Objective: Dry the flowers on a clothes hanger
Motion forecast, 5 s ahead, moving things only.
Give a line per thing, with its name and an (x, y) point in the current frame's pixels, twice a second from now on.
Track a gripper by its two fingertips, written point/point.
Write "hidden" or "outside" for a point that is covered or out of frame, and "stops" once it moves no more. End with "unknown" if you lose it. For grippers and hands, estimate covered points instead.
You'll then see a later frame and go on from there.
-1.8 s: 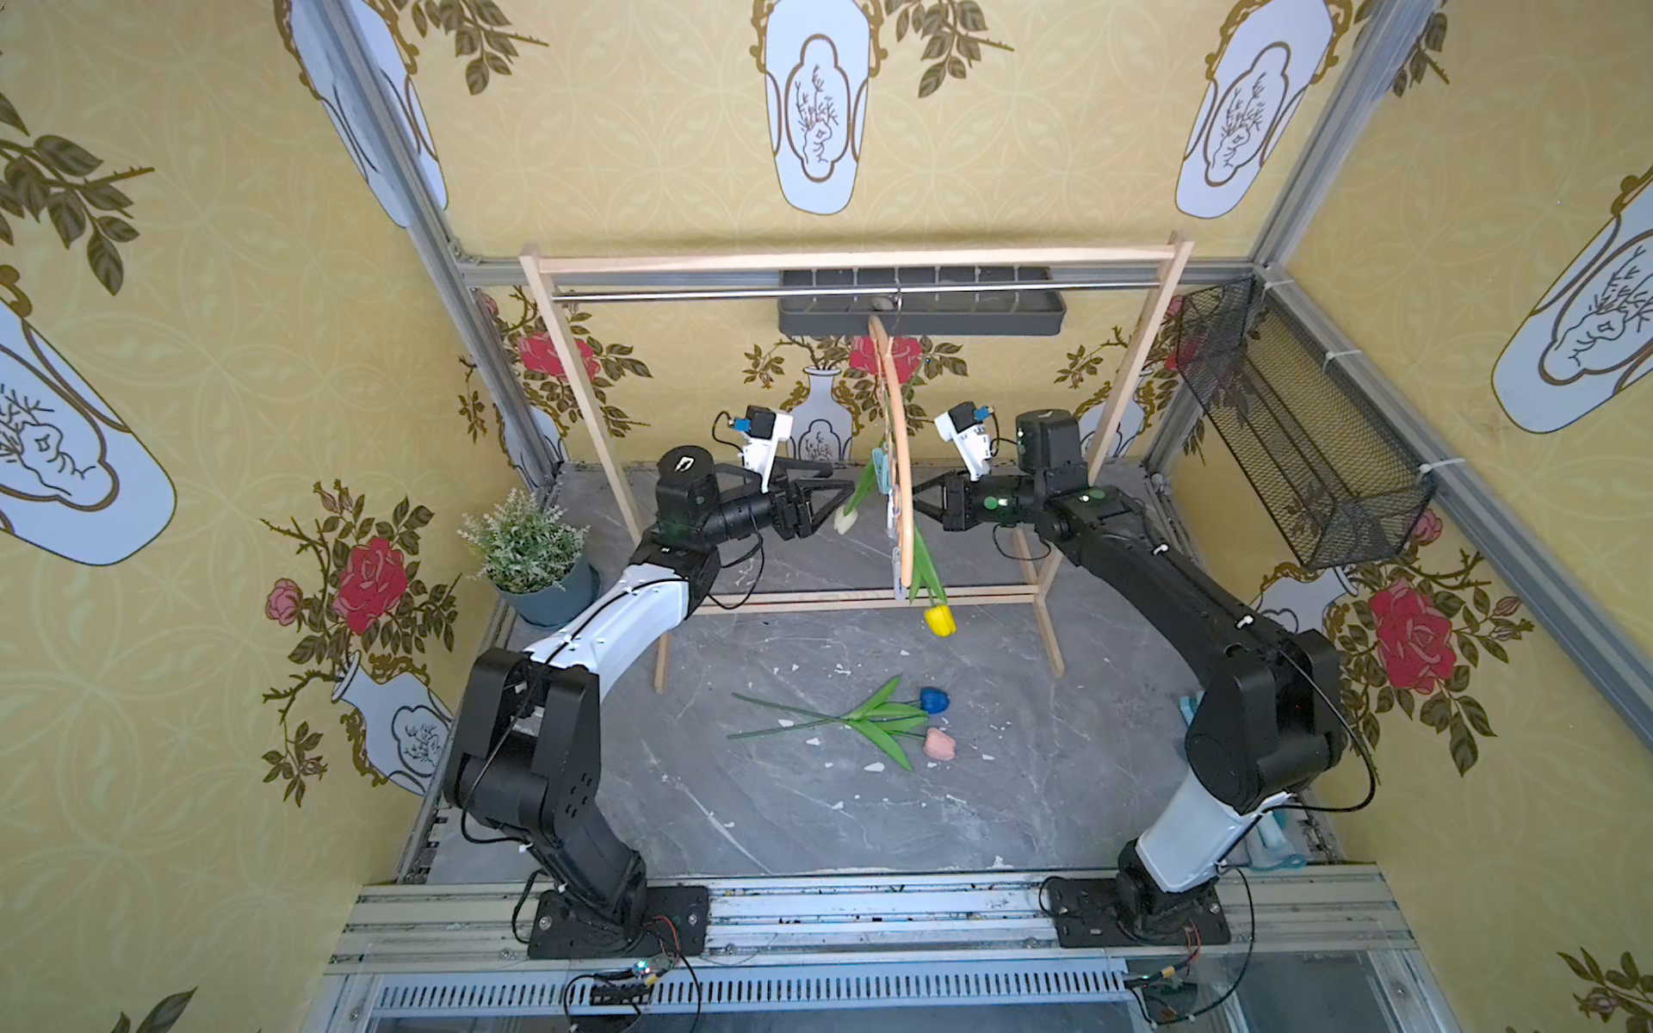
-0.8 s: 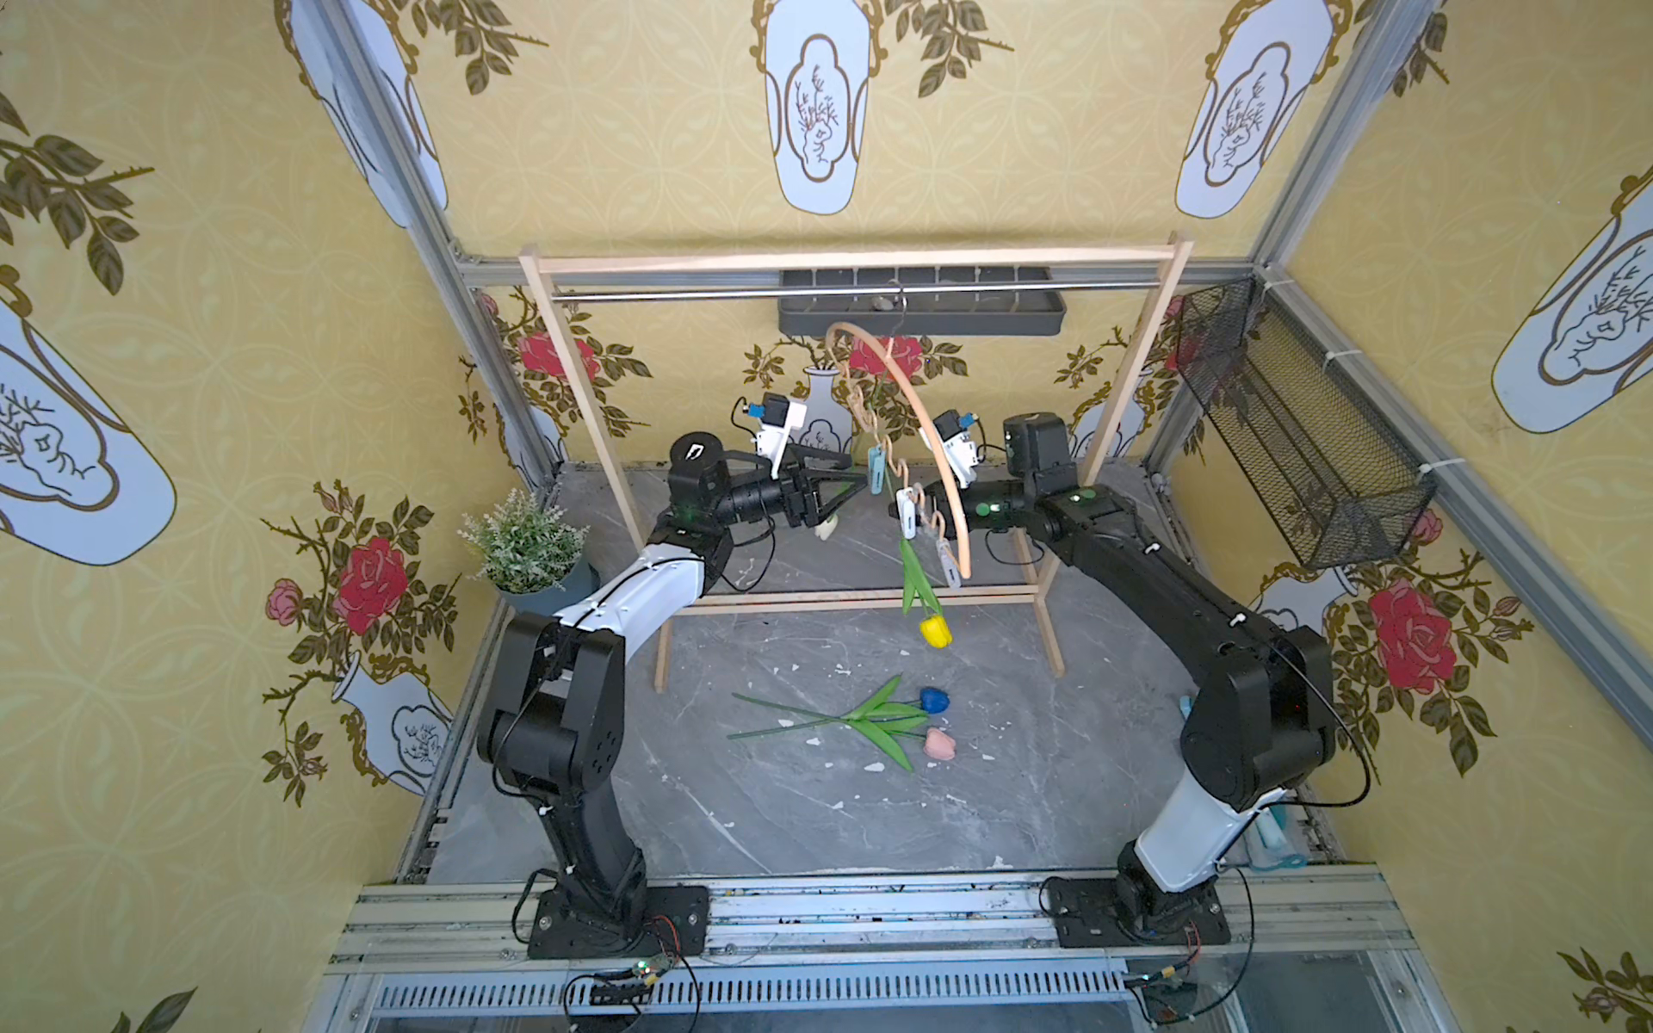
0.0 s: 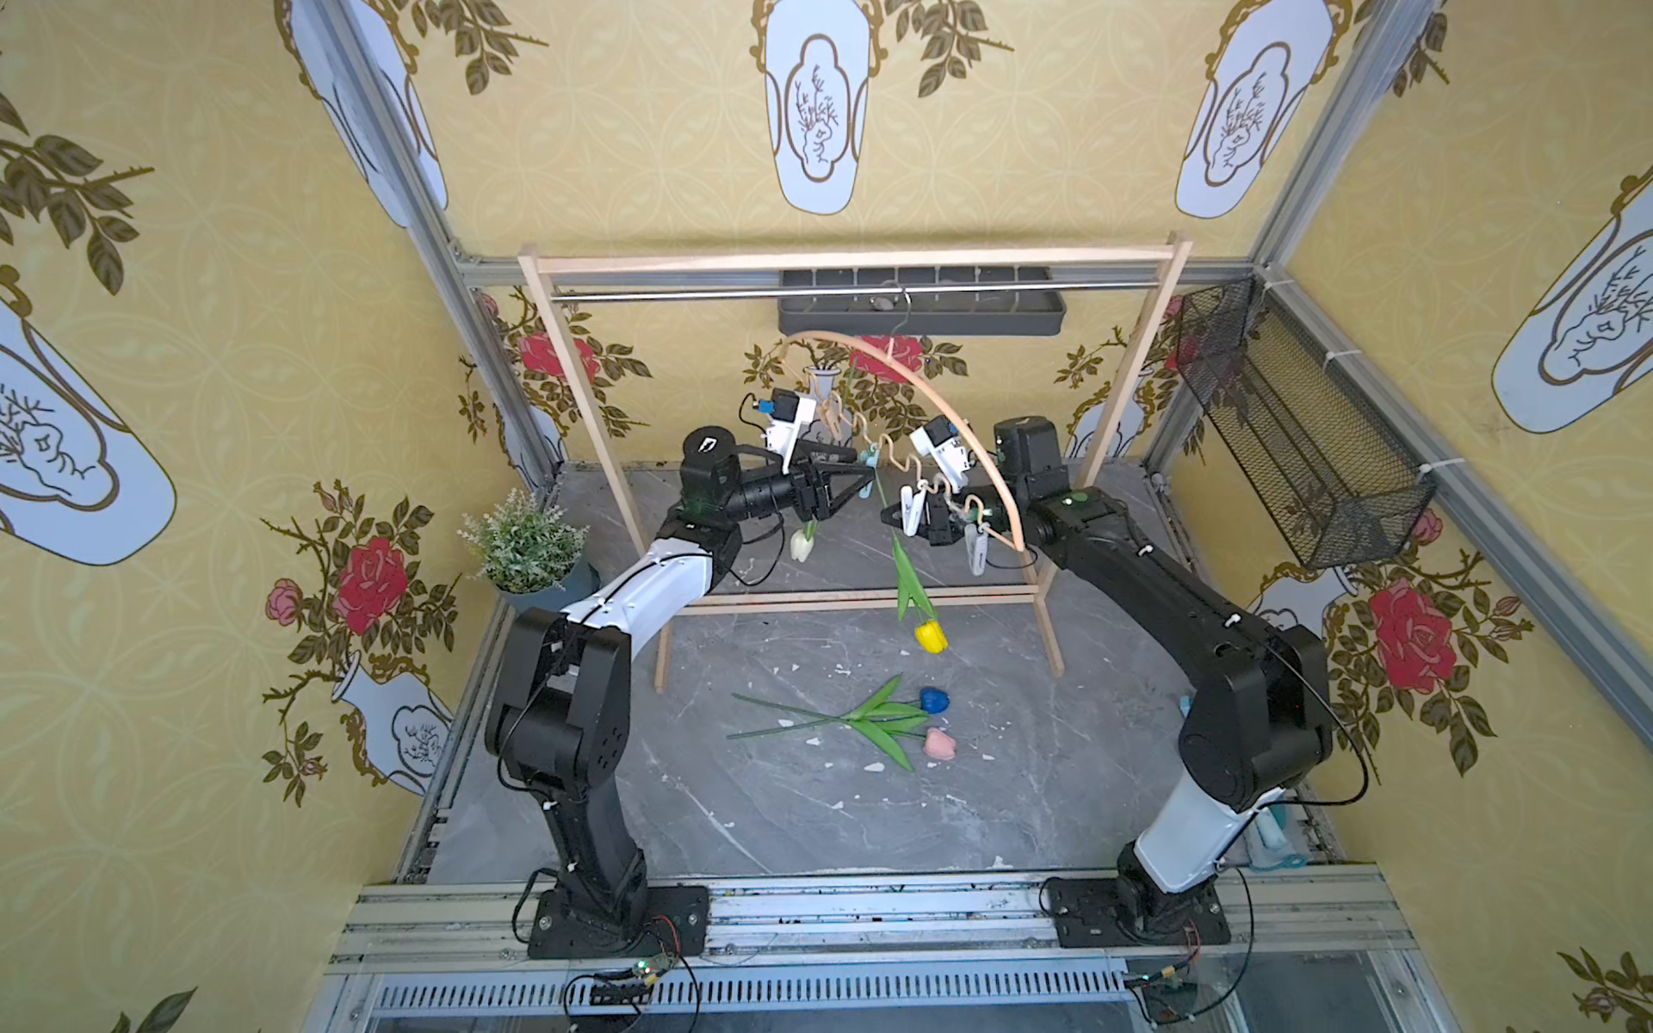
yellow tulip: (909, 576) (911, 576) (912, 576) (910, 579) (885, 586) (873, 581) (868, 577) (863, 573) (861, 570) (869, 551) (864, 532)
robot's left gripper: (855, 453)/(872, 472) (860, 451)/(873, 464) (865, 456)/(874, 465) (872, 462)/(877, 468) (879, 461)/(885, 466) (876, 459)/(882, 462) (878, 461)/(884, 464) (880, 462)/(886, 465) (878, 463)/(885, 467) (867, 465)/(883, 474) (834, 506)/(857, 512)
robot's right gripper: (883, 516)/(883, 515) (883, 516)/(884, 516) (883, 517)/(884, 517) (892, 518)/(892, 518) (888, 522)/(888, 522) (875, 516)/(875, 516) (871, 510)/(871, 510) (870, 507)/(870, 507) (871, 507)/(872, 507) (880, 502)/(880, 503) (920, 539)/(931, 545)

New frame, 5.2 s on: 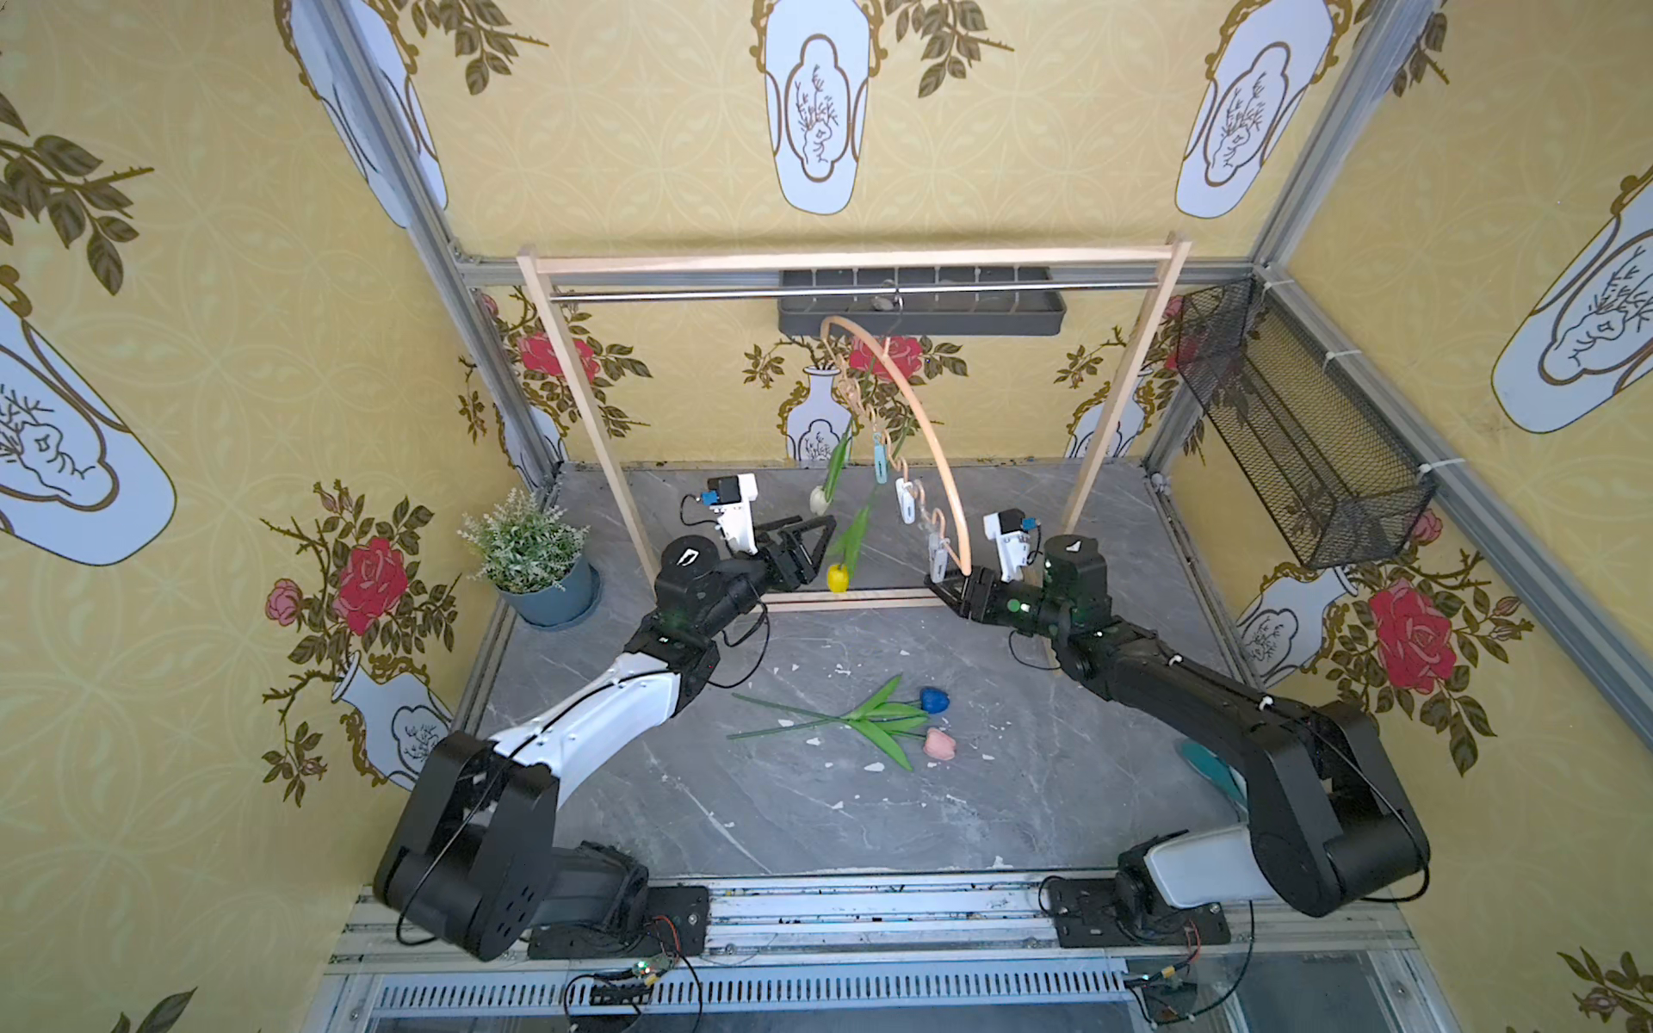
white tulip: (834, 462) (846, 464) (850, 473) (836, 498) (847, 476) (833, 488) (837, 475) stops
robot's left gripper: (801, 520)/(832, 520) (684, 626)/(725, 607) (682, 664)/(717, 644) (687, 665)/(720, 645) (691, 665)/(722, 647) (712, 660)/(740, 644) (760, 647)/(779, 638) (791, 642)/(796, 640) (805, 626)/(806, 625) (838, 624)/(839, 624) (844, 621)/(845, 622)
robot's right gripper: (926, 580)/(942, 583) (842, 698)/(857, 688) (802, 706)/(814, 696) (802, 712)/(807, 707) (804, 707)/(804, 707) (799, 685)/(800, 685) (804, 661)/(805, 661) (804, 660)/(805, 659) (818, 658)/(833, 647) (853, 678)/(860, 673) (856, 677)/(858, 676)

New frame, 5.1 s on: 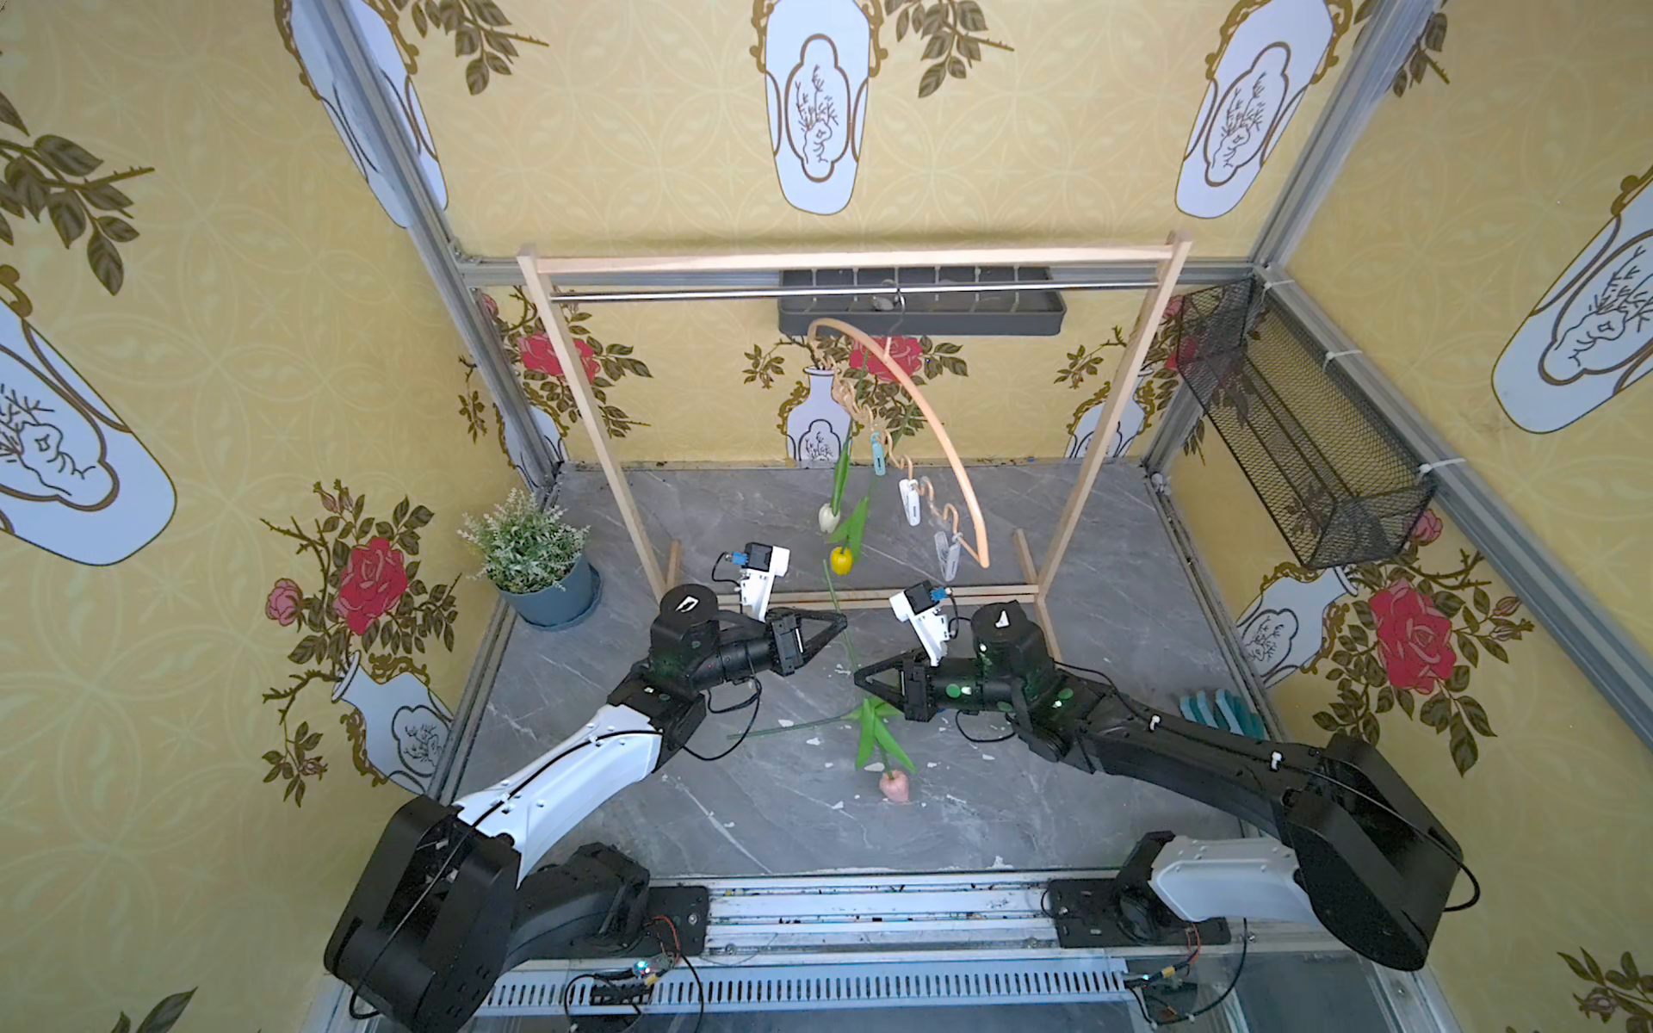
pink tulip: (868, 708) (871, 710) (890, 718) (931, 706) (970, 675) (988, 640) (987, 616) (956, 604) (943, 613) stops
robot's left gripper: (844, 621)/(845, 621) (845, 619)/(846, 619) (823, 584)/(845, 589) (815, 562)/(842, 569) (798, 579)/(830, 581) (792, 565)/(829, 567) (829, 531)/(861, 539) (870, 506)/(896, 524) (886, 490)/(912, 511) (897, 491)/(922, 510) (901, 489)/(923, 504)
robot's right gripper: (856, 677)/(858, 676) (858, 683)/(858, 683) (873, 691)/(873, 691) (925, 677)/(926, 676) (968, 632)/(968, 632) (1003, 590)/(1004, 590) (999, 571)/(1000, 571) (949, 558)/(950, 558) (937, 564)/(937, 564) stops

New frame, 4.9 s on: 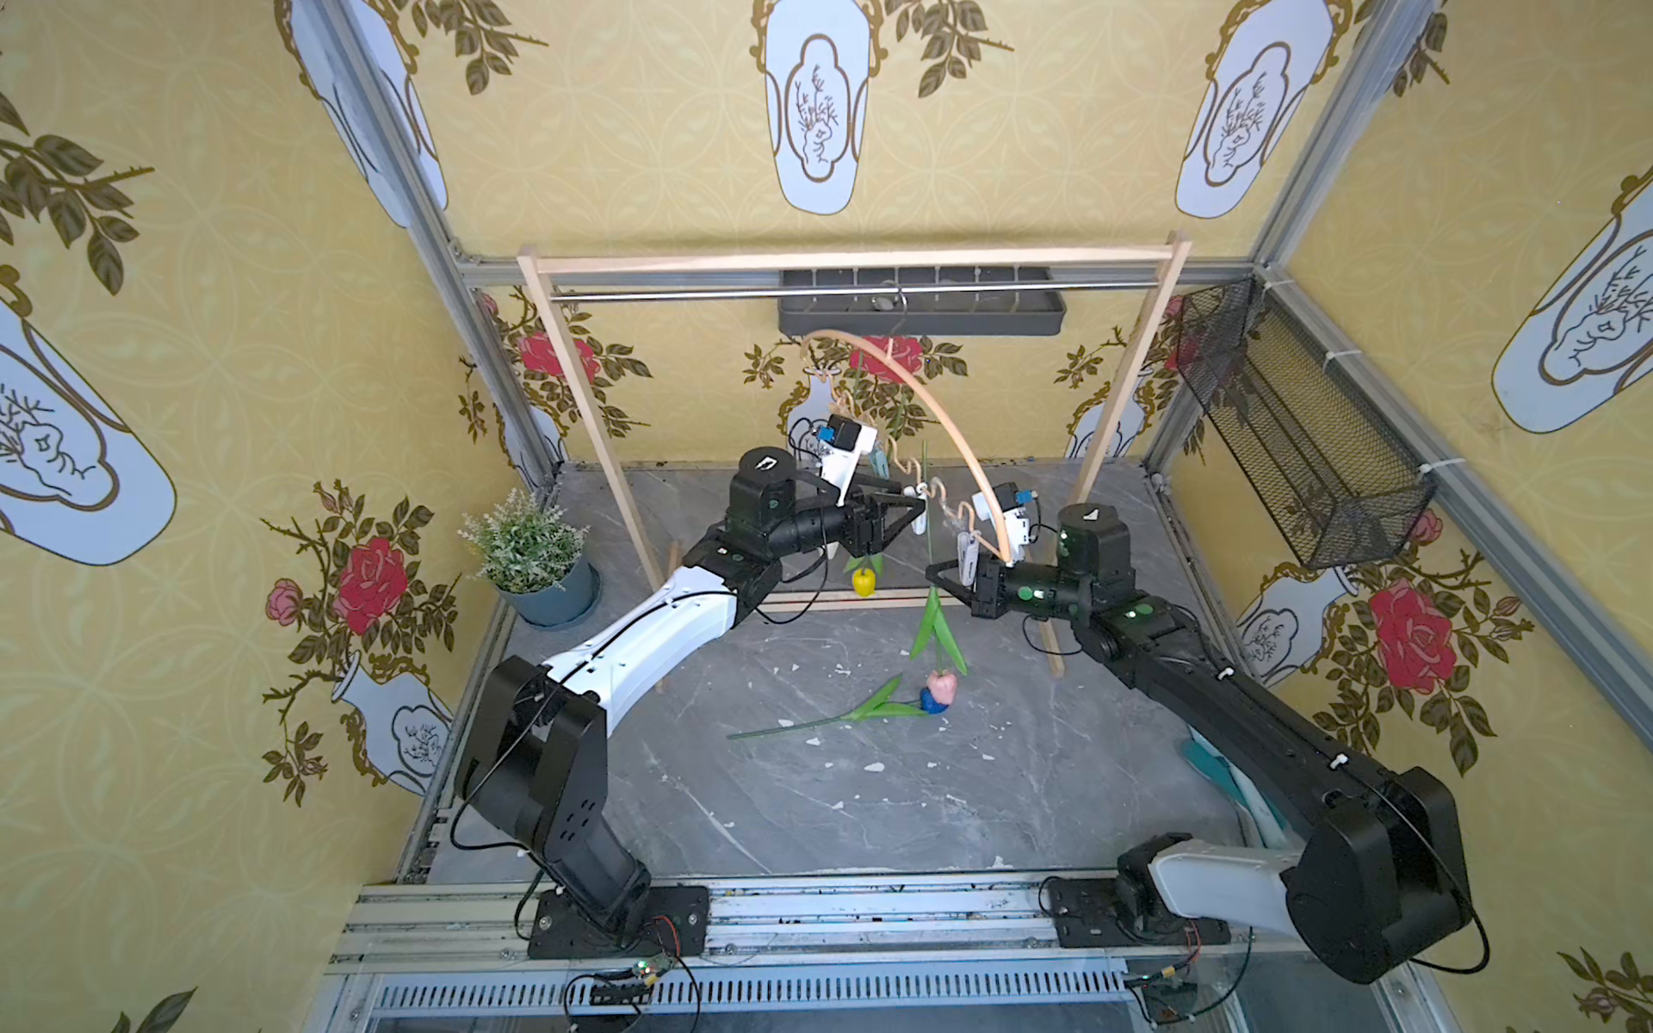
pink tulip: (932, 617) (930, 617) (930, 617) (922, 610) (913, 600) (903, 591) stops
robot's right gripper: (927, 572)/(928, 572) (923, 573)/(923, 572) (925, 572)/(925, 572) (912, 560)/(913, 560) (907, 552)/(908, 552) (904, 548)/(904, 548) (905, 551)/(906, 551) (912, 550)/(912, 550) (908, 552)/(908, 552) (908, 544)/(908, 544) (919, 539)/(919, 539)

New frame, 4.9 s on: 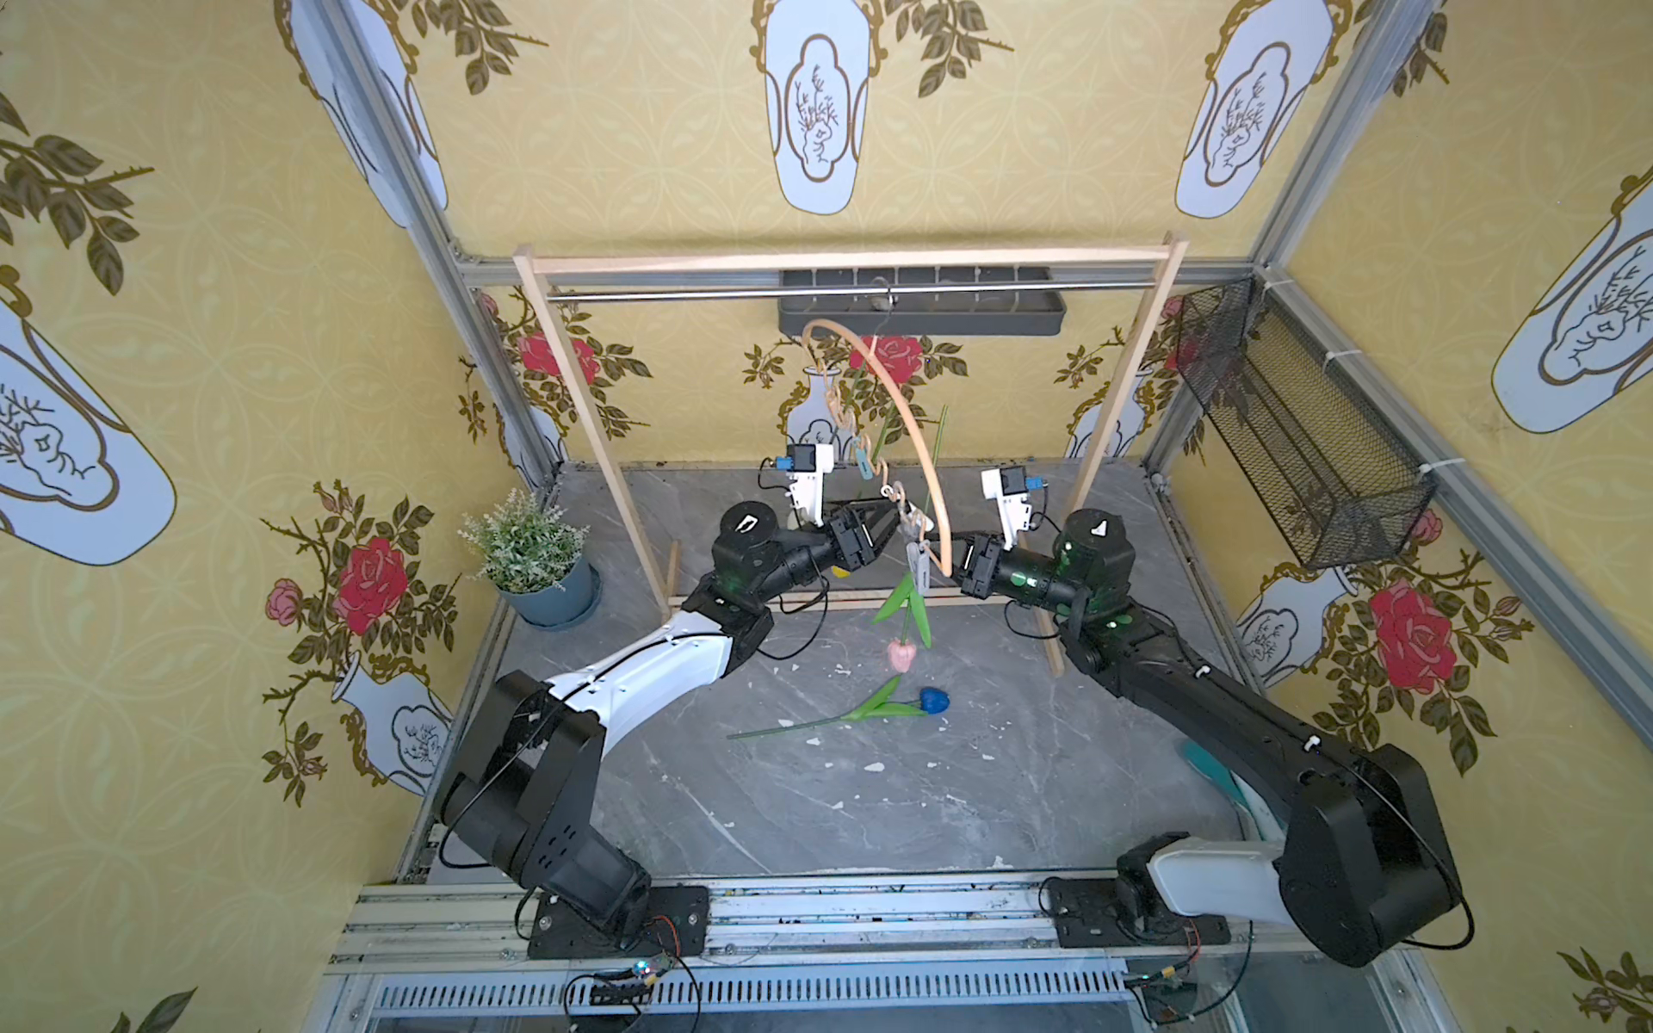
white tulip: (826, 478) (846, 480) (865, 479) (852, 478) (852, 476) (857, 476) (859, 480) (860, 482) (848, 481) (839, 483) (833, 487)
pink tulip: (912, 584) (912, 589) (912, 593) (914, 589) (921, 589) (927, 586) (930, 584) (928, 586) (890, 555) stops
robot's left gripper: (887, 501)/(905, 504) (880, 510)/(903, 515) (900, 506)/(911, 515) (905, 507)/(908, 510) (906, 508)/(909, 510) (906, 506)/(909, 509) (905, 505)/(910, 509) (902, 504)/(913, 513) (894, 521)/(906, 530) (859, 542)/(879, 553) (746, 578)/(784, 568)
robot's right gripper: (919, 539)/(919, 539) (917, 547)/(917, 547) (915, 550)/(915, 549) (916, 547)/(917, 547) (918, 555)/(919, 555) (922, 547)/(922, 547) (921, 547)/(922, 547) (920, 551)/(921, 551) (917, 570)/(923, 566) (931, 629)/(948, 622) (867, 751)/(886, 735)

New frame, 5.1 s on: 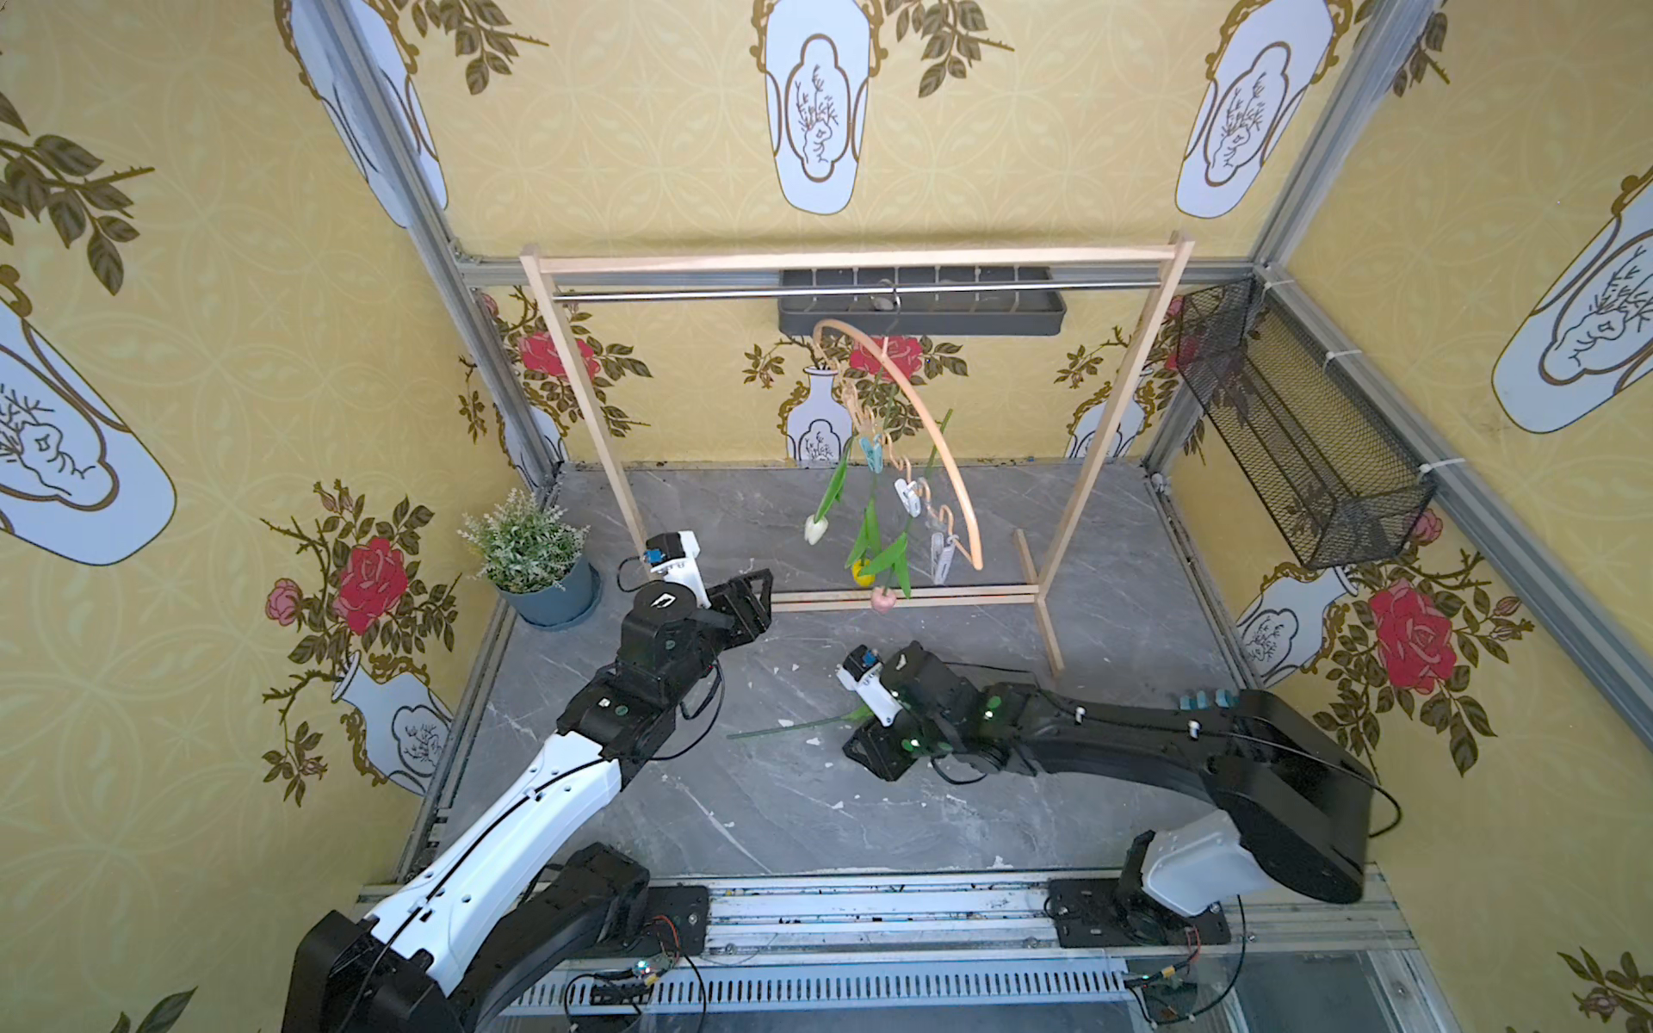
robot's left gripper: (732, 587)/(768, 574) (691, 630)/(726, 608) (692, 635)/(726, 612) (695, 635)/(727, 613) (698, 635)/(729, 614) (702, 623)/(728, 607) (763, 597)/(783, 593) (804, 613)/(813, 611) (819, 614)/(820, 613) (842, 612)/(843, 612) (852, 619)/(853, 619)
robot's right gripper: (846, 749)/(864, 735) (817, 710)/(836, 692) (811, 728)/(821, 713) (818, 729)/(828, 715) (828, 724)/(828, 724) (824, 705)/(824, 704) (828, 663)/(829, 663) (822, 650)/(823, 650) (831, 651)/(831, 650) (858, 664)/(869, 657) (847, 669)/(852, 665)

